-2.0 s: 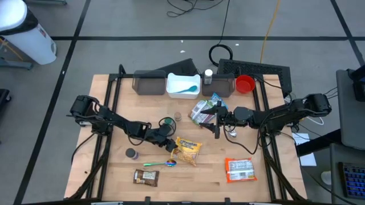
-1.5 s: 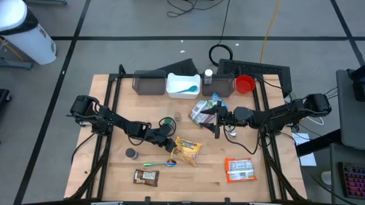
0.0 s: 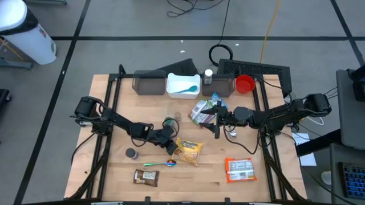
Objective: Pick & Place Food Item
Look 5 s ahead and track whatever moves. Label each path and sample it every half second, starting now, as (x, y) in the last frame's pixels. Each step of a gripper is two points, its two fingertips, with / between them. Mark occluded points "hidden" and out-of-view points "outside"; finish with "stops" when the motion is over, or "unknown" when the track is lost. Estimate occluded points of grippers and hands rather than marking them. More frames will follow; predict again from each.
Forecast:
yellow snack bag: (188, 151) (190, 154) (186, 149) (184, 142) (184, 137) (184, 135) (183, 133) (183, 131) (185, 133) (187, 134) (188, 134)
robot's left gripper: (177, 145)/(178, 146) (182, 148)/(182, 148) (180, 142)/(180, 142) (181, 137)/(181, 137) (180, 135)/(180, 135) (179, 134)/(179, 134) (181, 132)/(181, 132) (180, 130)/(180, 130) (180, 130)/(180, 130) (180, 130)/(180, 130) (181, 127)/(181, 128)
robot's right gripper: (199, 123)/(200, 113) (199, 123)/(200, 113) (199, 123)/(200, 113) (199, 125)/(200, 114) (194, 134)/(193, 122) (188, 137)/(186, 126) (188, 137)/(186, 126) (188, 136)/(186, 125) (187, 134)/(186, 127) (187, 130)/(187, 130) (187, 131)/(187, 131)

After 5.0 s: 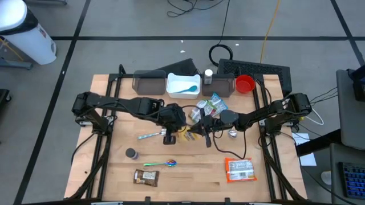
yellow snack bag: (188, 134) (189, 134) (189, 134) (189, 134) (191, 136) (191, 136) (190, 135) (190, 133) (184, 122) (168, 84) (148, 65)
robot's left gripper: (181, 127)/(181, 128) (179, 123)/(179, 130) (173, 128)/(173, 136) (177, 127)/(178, 135) (179, 128)/(180, 136) (181, 128)/(181, 135) (181, 130)/(182, 133) (181, 130)/(181, 131) (179, 118)/(179, 118) (160, 71)/(160, 71) (141, 53)/(141, 53)
robot's right gripper: (187, 131)/(187, 131) (187, 131)/(187, 131) (187, 131)/(187, 131) (187, 132)/(187, 132) (187, 133)/(187, 133) (187, 133)/(187, 133) (187, 133)/(187, 133) (187, 133)/(187, 132) (193, 127)/(192, 119) (207, 119)/(208, 111) (207, 119)/(208, 111)

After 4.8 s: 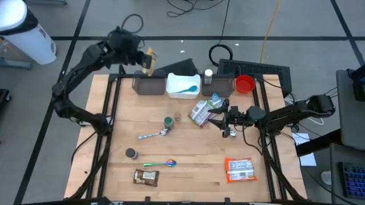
yellow snack bag: (149, 61) (145, 69) (142, 74) (139, 73) (137, 73) (137, 76) (137, 79) (138, 79) (136, 79) stops
robot's left gripper: (147, 56)/(147, 56) (134, 60)/(134, 60) (134, 70)/(134, 70) (134, 66)/(134, 66) (134, 67)/(134, 67) (135, 73)/(135, 73) (134, 74)/(134, 74) (135, 73)/(135, 73) (134, 71)/(134, 71) (134, 71)/(134, 71) (130, 73)/(130, 73)

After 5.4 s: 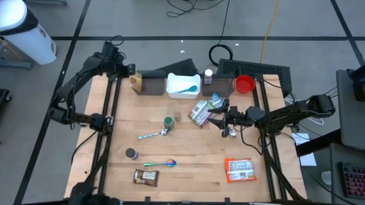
robot's left gripper: (131, 74)/(131, 74) (133, 75)/(133, 75) (133, 74)/(133, 74) (134, 72)/(135, 72) (133, 68)/(136, 68) (138, 64)/(141, 65) (159, 91)/(159, 94) (161, 103)/(162, 107) (166, 108)/(166, 113) stops

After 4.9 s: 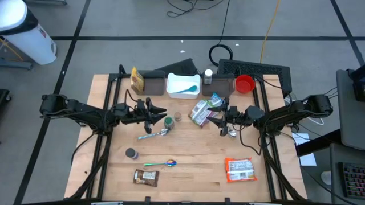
robot's left gripper: (167, 110)/(167, 114) (168, 112)/(168, 117) (170, 116)/(168, 121) (169, 114)/(169, 119) (155, 123)/(156, 127) (154, 125)/(156, 129) (159, 128)/(160, 132) (154, 132)/(155, 136) (152, 129)/(154, 136) (150, 131)/(152, 138) (150, 132)/(151, 137)

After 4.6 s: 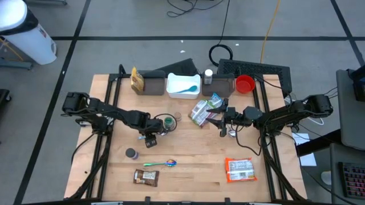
metal spoon with blue patterned handle: (153, 134) (153, 134) (152, 133) (152, 135) (154, 131) (160, 109) (164, 91) (169, 82) (179, 78) (187, 83) (186, 95)
robot's left gripper: (150, 131)/(152, 138) (150, 132)/(151, 136) (149, 135)/(149, 136) (146, 137)/(146, 138) (150, 134)/(150, 134) (157, 110)/(157, 110) (160, 84)/(160, 85) (165, 84)/(165, 85) (177, 77)/(177, 77) (190, 81)/(190, 81) (197, 92)/(197, 93)
robot's right gripper: (205, 118)/(206, 111) (205, 119)/(206, 111) (205, 119)/(206, 111) (205, 119)/(206, 111) (205, 119)/(206, 111) (205, 118)/(206, 111) (205, 118)/(206, 111) (205, 117)/(206, 110) (205, 113)/(207, 107) (207, 105)/(210, 100) (215, 104)/(217, 99)

